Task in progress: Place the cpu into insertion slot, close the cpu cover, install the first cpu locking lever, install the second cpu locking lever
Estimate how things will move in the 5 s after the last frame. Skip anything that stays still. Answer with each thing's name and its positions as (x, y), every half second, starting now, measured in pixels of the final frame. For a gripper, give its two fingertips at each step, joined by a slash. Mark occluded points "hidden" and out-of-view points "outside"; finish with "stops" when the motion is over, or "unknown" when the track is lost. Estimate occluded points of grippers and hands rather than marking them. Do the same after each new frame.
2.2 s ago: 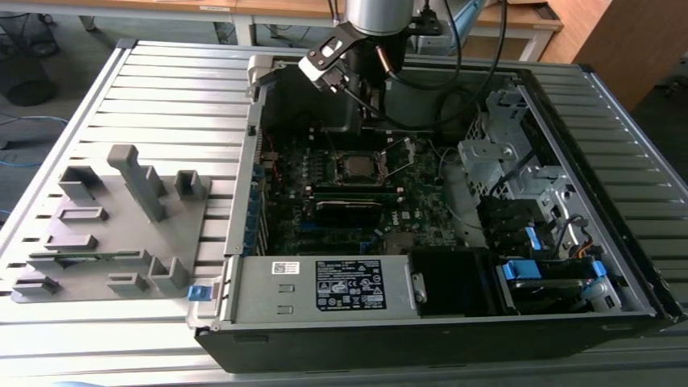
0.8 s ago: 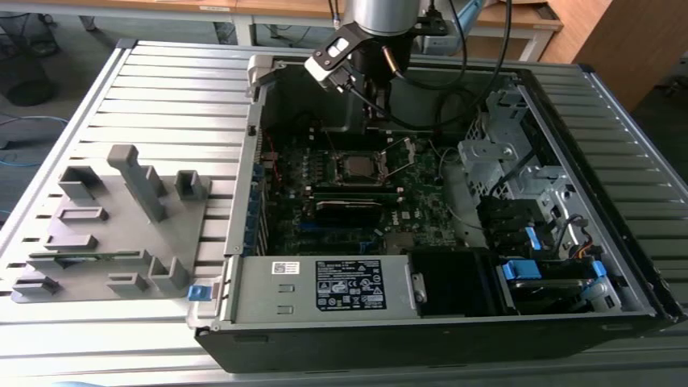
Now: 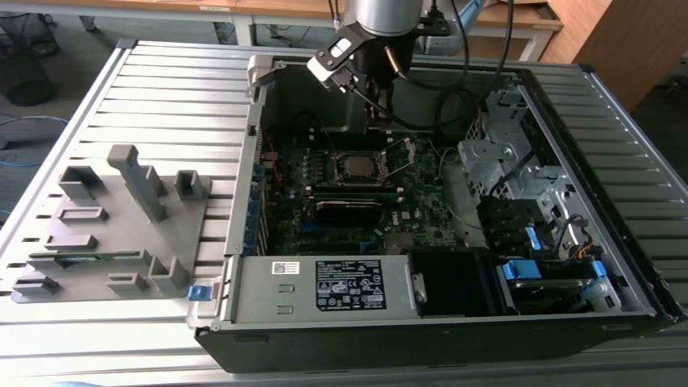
gripper: (376, 139)/(376, 139) (377, 139)/(377, 139) (378, 139)/(377, 139) (378, 139)/(378, 139) (381, 139)/(381, 139) (383, 139)/(383, 139) (383, 139)/(383, 139) (384, 139)/(384, 139) (386, 139)/(386, 139) (393, 140)/(393, 139) (401, 140)/(401, 140)

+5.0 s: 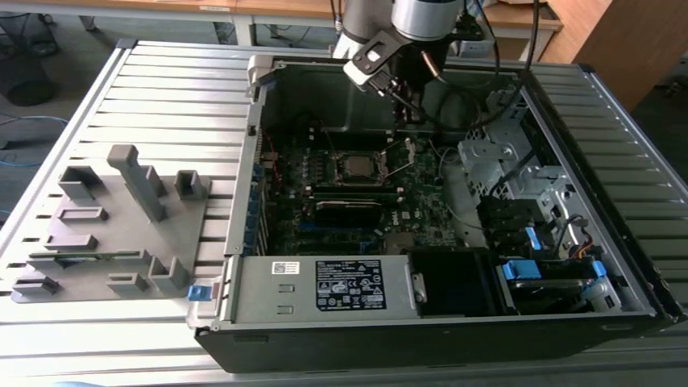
gripper: (401, 140)/(401, 140) (409, 140)/(409, 140) (419, 140)/(419, 140) (427, 140)/(427, 140) (430, 141)/(430, 140) (429, 144)/(429, 143) (428, 147)/(428, 146) (428, 149)/(428, 149) stops

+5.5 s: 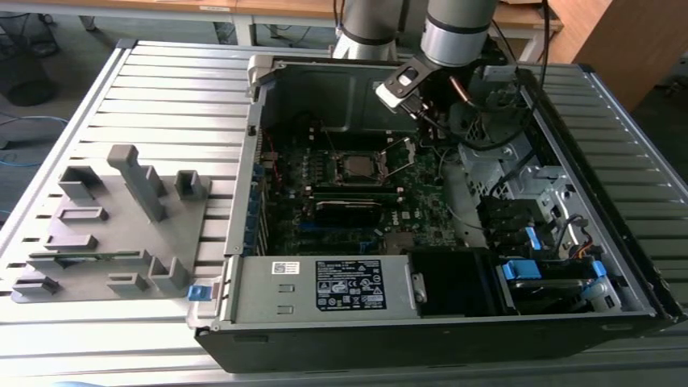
metal CPU socket cover: (397, 157) (394, 155) (392, 154) (385, 152) (378, 153) (364, 162) (359, 166) stops
gripper: (424, 152)/(424, 152) (419, 151)/(419, 151) (412, 151)/(412, 151) (403, 150)/(403, 150) (394, 149)/(394, 149) (386, 148)/(386, 148) (381, 148)/(381, 148) stops

